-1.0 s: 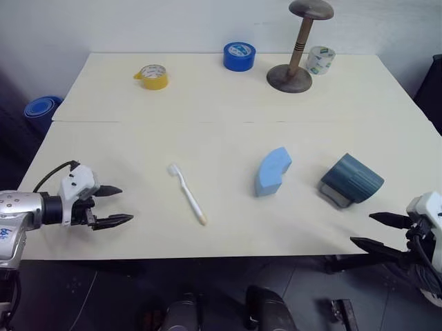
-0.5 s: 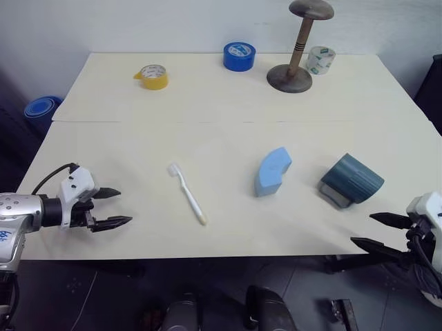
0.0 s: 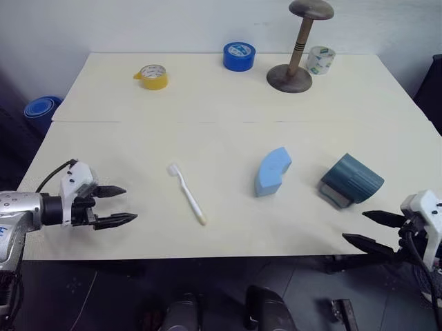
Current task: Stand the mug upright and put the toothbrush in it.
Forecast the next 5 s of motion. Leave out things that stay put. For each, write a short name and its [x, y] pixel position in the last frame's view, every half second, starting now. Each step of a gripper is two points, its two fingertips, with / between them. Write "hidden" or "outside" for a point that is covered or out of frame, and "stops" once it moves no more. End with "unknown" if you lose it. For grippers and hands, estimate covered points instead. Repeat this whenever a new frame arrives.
light blue curved foam block: [272, 172] [271, 172] [268, 170] [267, 170] [262, 161] [403, 142] [423, 181] [423, 193] [428, 194] [426, 194] [423, 194]
left gripper: [127, 191]/[138, 216] [168, 159]/[171, 191] [186, 158]/[183, 192] [191, 158]/[187, 193] [197, 156]/[193, 191] [224, 151]/[217, 188] [235, 143]/[227, 180] [232, 142]/[226, 179] [225, 147]/[222, 183] [224, 145]/[221, 181] [222, 144]/[221, 180]
right gripper: [342, 234]/[362, 213] [270, 197]/[296, 184] [259, 189]/[287, 183] [249, 183]/[277, 178] [250, 174]/[275, 170] [396, 149]/[409, 147] [407, 182]/[430, 180] [373, 190]/[399, 184] [338, 188]/[361, 176] [332, 191]/[355, 176] [325, 195]/[349, 175]

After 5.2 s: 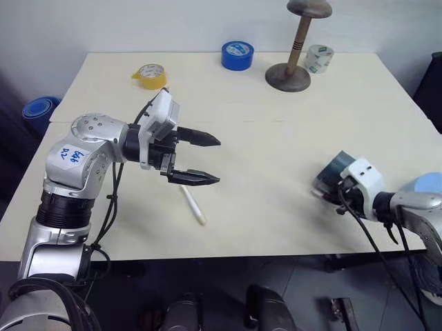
light blue curved foam block: [422, 194] [415, 190] [407, 186] [406, 186] [413, 189] [423, 196] [429, 199] [432, 203] [428, 200] [430, 201] [438, 203]
teal mug: [345, 178] [303, 164] [252, 149] [246, 151] [256, 157] [264, 157] [267, 158] [270, 159] [267, 159] [269, 159] [273, 159]
white toothbrush: [187, 194] [182, 195] [177, 197] [176, 198] [180, 196] [187, 194] [189, 193] [187, 194] [179, 185] [203, 130] [276, 65]
left gripper: [221, 143]/[220, 180] [201, 136]/[204, 171] [179, 127]/[187, 160] [181, 126]/[188, 158] [185, 147]/[198, 169] [186, 177]/[205, 183] [190, 185]/[201, 187] [189, 183]/[191, 185] [184, 175]/[185, 178] [208, 122]/[210, 124] [279, 60]/[281, 63]
right gripper: [323, 196]/[347, 175] [282, 178]/[307, 165] [232, 158]/[258, 154] [221, 173]/[245, 164] [242, 192]/[262, 171] [274, 190]/[293, 160] [267, 196]/[284, 165] [256, 194]/[276, 163] [258, 193]/[279, 162] [272, 190]/[295, 161] [300, 188]/[326, 164]

